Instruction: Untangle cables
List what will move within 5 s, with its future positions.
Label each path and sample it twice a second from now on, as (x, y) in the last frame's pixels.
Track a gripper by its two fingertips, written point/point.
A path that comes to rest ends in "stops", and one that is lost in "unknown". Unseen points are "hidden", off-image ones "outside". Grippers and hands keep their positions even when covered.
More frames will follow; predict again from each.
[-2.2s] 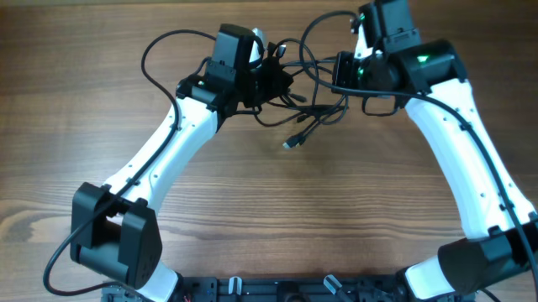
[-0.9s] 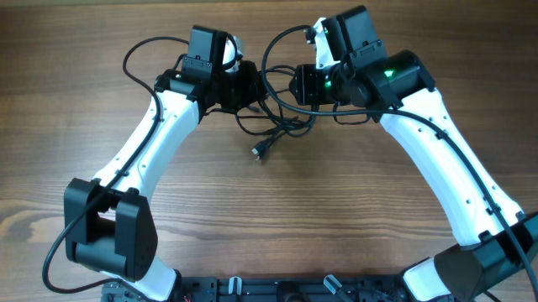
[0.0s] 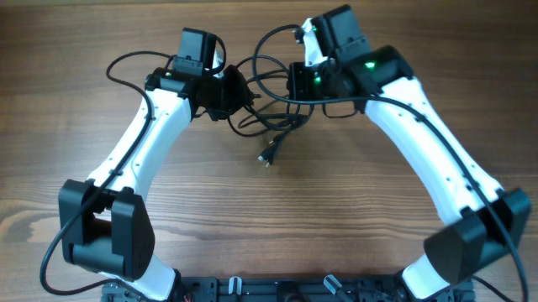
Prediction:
black cable 1: (269, 102) (321, 107) (277, 131) (282, 133) (285, 125) (272, 106) (260, 96) (267, 109) (265, 105) (262, 101) (259, 96)
black cable 2: (273, 117) (321, 116) (287, 143) (289, 141) (291, 134) (277, 116) (264, 106) (271, 119) (274, 114) (278, 108) (282, 102)
black cable 3: (277, 112) (324, 113) (290, 141) (291, 140) (293, 133) (279, 115) (266, 103) (272, 113) (285, 112) (297, 110) (309, 109)
robot's left gripper: (252, 97)/(253, 96) (233, 85)/(253, 75) (241, 100)/(260, 90) (262, 153)/(273, 147) (264, 158)/(267, 156) (249, 67)/(249, 67) (239, 55)/(239, 55) (239, 50)/(239, 50) (224, 32)/(224, 32) (216, 19)/(216, 19) (167, 79)/(167, 79)
robot's right gripper: (290, 84)/(291, 84) (321, 85)/(322, 85) (329, 81)/(366, 90) (331, 88)/(370, 95) (327, 91)/(365, 97) (287, 70)/(313, 72) (261, 81)/(291, 82) (278, 79)/(310, 79) (264, 85)/(293, 89) (269, 116)/(276, 118) (326, 95)/(327, 95)

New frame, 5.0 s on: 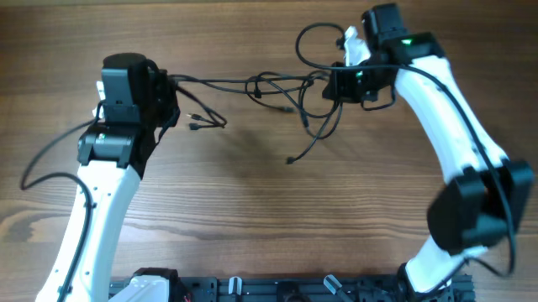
black cable 1: (259, 96) (280, 102) (290, 116) (290, 121) (291, 123) (292, 123) (265, 83) (261, 55) (262, 62) (263, 68) (267, 70)
black cable 2: (282, 102) (287, 108) (298, 123) (309, 141) (309, 143) (308, 143) (297, 128) (301, 113) (300, 113) (300, 115) (304, 122)
black cable 3: (309, 109) (335, 97) (339, 108) (334, 123) (333, 124) (332, 124) (315, 109) (282, 82) (285, 82) (288, 81) (288, 77)
robot's left gripper: (167, 79)/(167, 79) (193, 89)/(194, 89) (234, 94)/(246, 90) (219, 97)/(234, 91) (224, 113)/(238, 104) (231, 120)/(231, 120) (179, 1)/(179, 1) outside outside outside (203, 52)/(205, 50)
robot's right gripper: (326, 95)/(327, 95) (361, 75)/(362, 75) (349, 79)/(350, 79) (332, 72)/(360, 71) (299, 90)/(327, 91) (300, 90)/(328, 91) (288, 78)/(313, 77) (287, 69)/(310, 57) (244, 61)/(256, 29) (239, 29)/(239, 28) (305, 5)/(306, 5)

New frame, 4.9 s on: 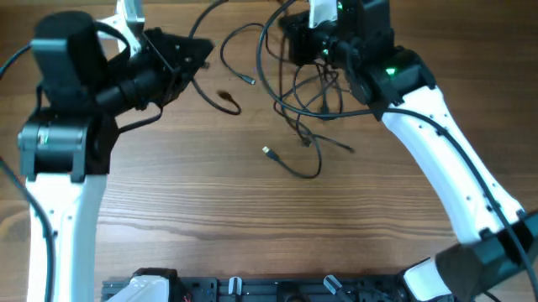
black cable 1: (267, 71) (267, 63) (235, 71) (333, 73) (432, 75) (492, 77) (511, 64) (506, 53) (493, 43) (481, 34) (475, 29)
robot's left gripper: (210, 46)/(211, 44) (201, 56)/(203, 53) (199, 55)/(200, 53) (180, 64)/(201, 40) (169, 68)/(198, 36) (163, 68)/(193, 36) (168, 72)/(197, 40) (168, 70)/(197, 39) (177, 70)/(205, 42) (248, 103)/(267, 91) (275, 124)/(288, 115)
robot's right gripper: (284, 20)/(284, 20) (302, 10)/(303, 10) (228, 23)/(229, 23) outside outside outside outside outside (510, 10)/outside (422, 22)/(451, 42) (415, 42)/(444, 63)

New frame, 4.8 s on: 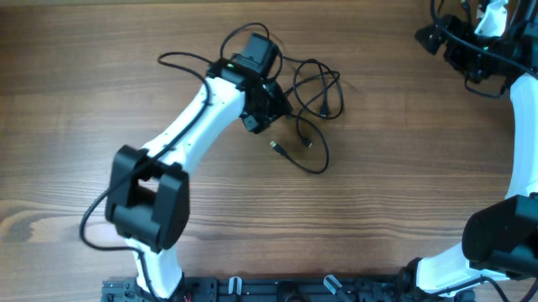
black cable 2: (306, 122) (310, 121) (311, 123) (303, 122) (282, 82) (260, 50) (241, 49) (259, 62) (314, 58) (369, 54) (434, 52)
black cable 3: (288, 77) (288, 77) (288, 77) (286, 78) (277, 81) (266, 85) (257, 94) (275, 116) (271, 131) (267, 145) (266, 151)
robot's left gripper: (271, 124)/(288, 113) (274, 116)/(285, 109) (277, 112)/(292, 102) (278, 109)/(278, 109) (237, 11)/(237, 11) outside outside outside (258, 5)/(258, 5) (223, 54)/(242, 19) (212, 66)/(237, 34)
robot's right gripper: (416, 36)/(445, 56) (413, 46)/(443, 66) (411, 48)/(442, 67) (410, 49)/(441, 67) (398, 42)/(428, 50) (339, 49)/(366, 45) (284, 61)/(311, 48) (249, 36)/(263, 15) (264, 20)/(265, 19) (330, 14)/(330, 14) outside

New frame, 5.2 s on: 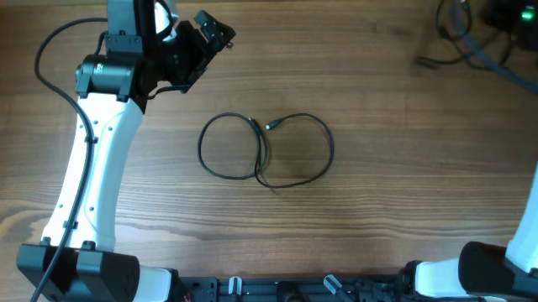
black cable 2: (462, 52) (521, 126) (502, 106) (490, 94) stops
black cable 3: (266, 151) (266, 151) (266, 151) (266, 151) (266, 151) (271, 154) (273, 116) (286, 94) (285, 101) (276, 102) (318, 117)
robot's left gripper: (206, 64)/(232, 33) (197, 62)/(224, 30) (197, 61)/(224, 31) (223, 116)/(256, 101) (243, 173)/(263, 162) (261, 177)/(261, 177) (275, 67)/(275, 67) (280, 36)/(280, 36) (288, 44)/(288, 44) (285, 46)/(285, 46) (272, 41)/(292, 43)
robot's right gripper: outside outside (529, 52)/outside (457, 16)/(494, 37) (439, 16)/(478, 34) (430, 13)/(469, 29) (349, 27)/(384, 25) (286, 40)/(312, 30) (285, 12)/(297, 14) (266, 25)/(277, 29) (304, 22)/(304, 22)

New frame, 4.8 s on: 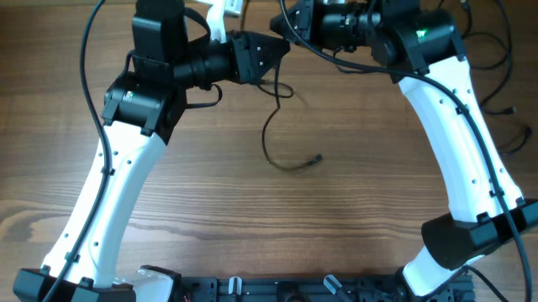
black cable 3: (282, 105) (373, 135) (465, 166) (485, 169) (479, 174) stops
robot's left gripper: (279, 45)/(288, 46) (259, 35)/(284, 35) (246, 41)/(274, 37) (239, 42)/(277, 36) (187, 37)/(221, 19) (174, 55)/(206, 32) stops
robot's right gripper: (273, 27)/(274, 27) outside outside outside (448, 33)/(481, 50) (417, 69)/(472, 66) (414, 73)/(468, 72) (408, 58)/(469, 36) (375, 150)/(427, 130) (356, 173)/(399, 150) (356, 173)/(398, 150)

